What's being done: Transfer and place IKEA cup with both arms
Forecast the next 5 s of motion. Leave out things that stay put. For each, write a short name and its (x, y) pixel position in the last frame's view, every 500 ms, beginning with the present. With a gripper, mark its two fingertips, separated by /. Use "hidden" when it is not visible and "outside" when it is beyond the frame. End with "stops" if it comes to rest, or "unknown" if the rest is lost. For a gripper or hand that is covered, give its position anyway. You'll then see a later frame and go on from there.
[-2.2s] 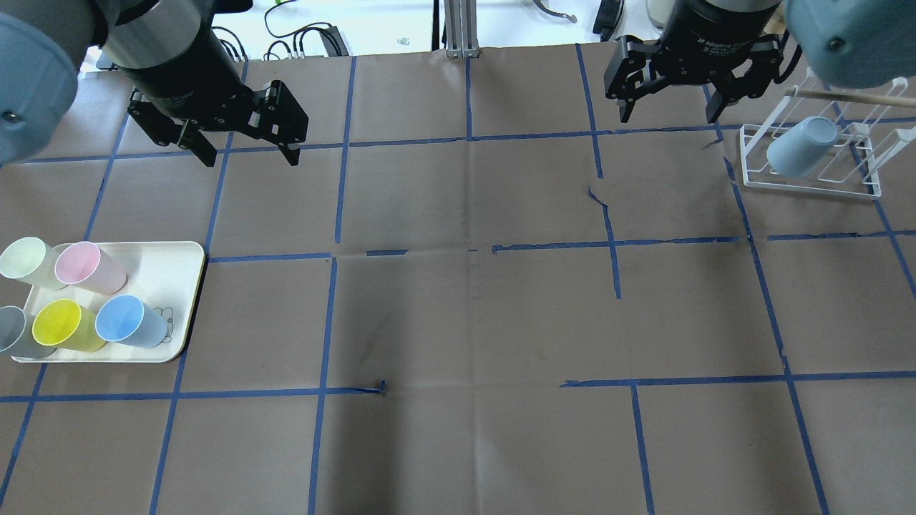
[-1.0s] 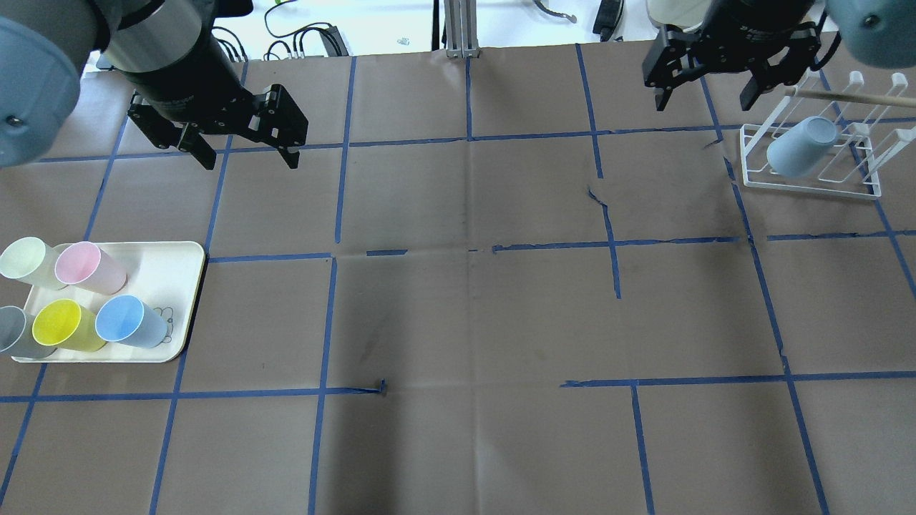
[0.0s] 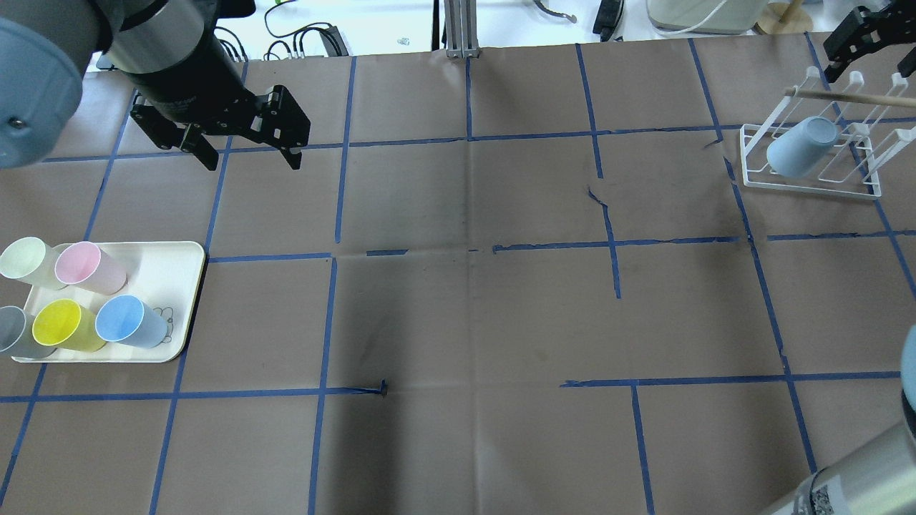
light blue cup: (801, 146) (801, 146) (801, 146) (801, 146) (801, 146) (802, 146) (806, 141) (831, 117) (774, 105) (694, 97) (613, 87)
robot's right gripper: (831, 78)/(898, 73) (812, 102)/(874, 99) (791, 133)/(849, 130) (785, 141)/(841, 138) (782, 140)/(838, 136) (786, 139)/(833, 135) (793, 134)/(834, 131) (815, 109)/(859, 105) (815, 98)/(862, 97) (723, 91)/(754, 111) (620, 56)/(634, 98)

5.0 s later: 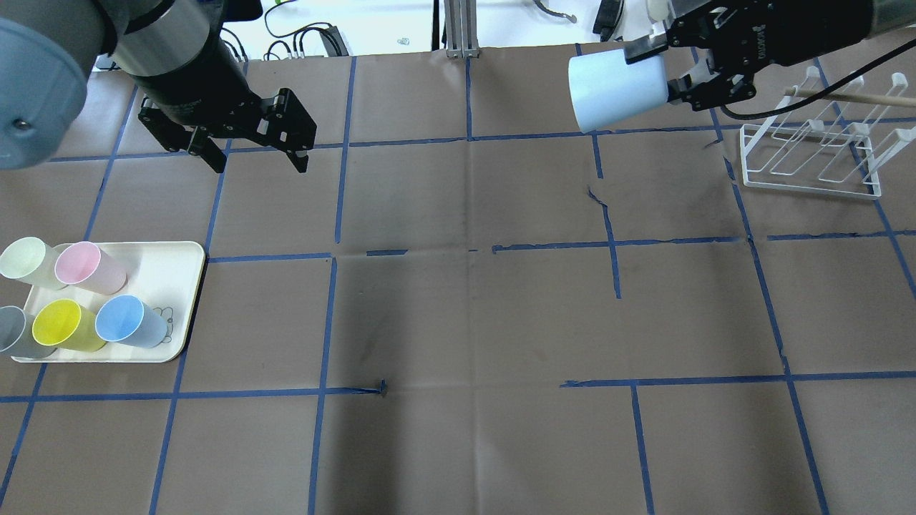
light blue cup: (617, 89) (534, 70) (511, 86) (507, 87) (498, 83) (492, 80) (491, 80) (491, 80) (492, 86) (491, 89) (447, 117)
robot's left gripper: (230, 167)/(304, 166) (293, 180)/(356, 165) (339, 177)/(381, 131) (401, 146)/(414, 73) (415, 113)/(416, 36) (443, 107)/(449, 35) (448, 97)/(456, 28) (458, 84)/(465, 40) (477, 71)/(478, 65) (478, 71)/(479, 65) (464, 86)/(465, 84)
robot's right gripper: (624, 58)/(638, 99) (538, 35)/(546, 85) (525, 62)/(530, 107) (521, 61)/(526, 107) (513, 57)/(518, 104) (505, 55)/(510, 102) (505, 54)/(510, 101) (506, 54)/(510, 101) (506, 53)/(510, 100) (517, 32)/(522, 99) (543, 24)/(551, 90)

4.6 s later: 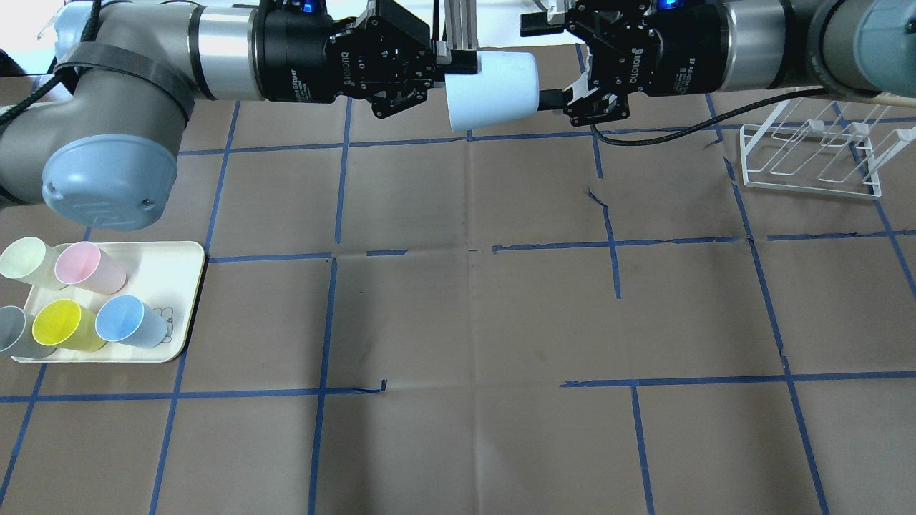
light blue cup: (491, 90) (430, 128) (350, 173) (241, 222) (172, 241) (146, 254) (143, 265) stops
robot's left gripper: (477, 71)/(478, 65) (453, 98)/(454, 96) (367, 156)/(369, 155) (252, 216)/(254, 215) (189, 233)/(191, 232) (163, 246)/(164, 246) (159, 259)/(161, 259) (158, 260)/(167, 260) (145, 249)/(177, 251) (162, 209)/(199, 214) (205, 174)/(248, 180)
robot's right gripper: (521, 29)/(525, 98) (554, 26)/(568, 90) (582, 50)/(624, 101) (569, 97)/(636, 122) (597, 129)/(669, 139) (611, 128)/(683, 135) (619, 122)/(692, 128) stops

